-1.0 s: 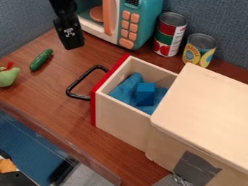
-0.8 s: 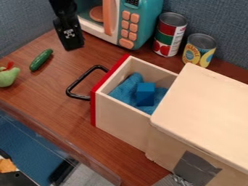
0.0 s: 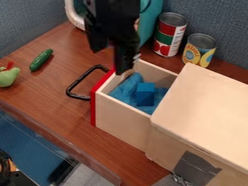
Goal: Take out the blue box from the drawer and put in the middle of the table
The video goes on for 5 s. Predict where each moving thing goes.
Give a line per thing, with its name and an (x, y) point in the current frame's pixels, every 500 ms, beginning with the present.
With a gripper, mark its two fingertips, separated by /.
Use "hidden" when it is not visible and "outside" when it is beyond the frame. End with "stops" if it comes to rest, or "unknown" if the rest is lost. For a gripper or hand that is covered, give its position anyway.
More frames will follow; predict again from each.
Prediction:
blue cube: (145, 94) (145, 94) (145, 94) (145, 94) (145, 94) (145, 94) (146, 94) (144, 92) (147, 81) (137, 56) (114, 39)
black robot gripper: (96, 52)/(121, 74) (114, 66)/(147, 80) (121, 74)/(157, 82) (123, 79)/(159, 85) (124, 84)/(160, 87) (127, 88)/(163, 90) (129, 90)/(163, 91) (133, 87)/(155, 89) (136, 74)/(159, 75) (126, 50)/(148, 51) (105, 33)/(124, 35)

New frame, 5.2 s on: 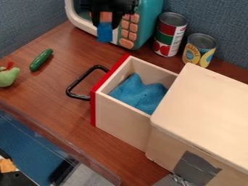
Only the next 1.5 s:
blue cube: (105, 32) (98, 42) (93, 51) (92, 55)
black robot gripper: (96, 26)/(114, 28) (90, 37)/(107, 39) (85, 46)/(103, 49) (78, 44)/(103, 49)

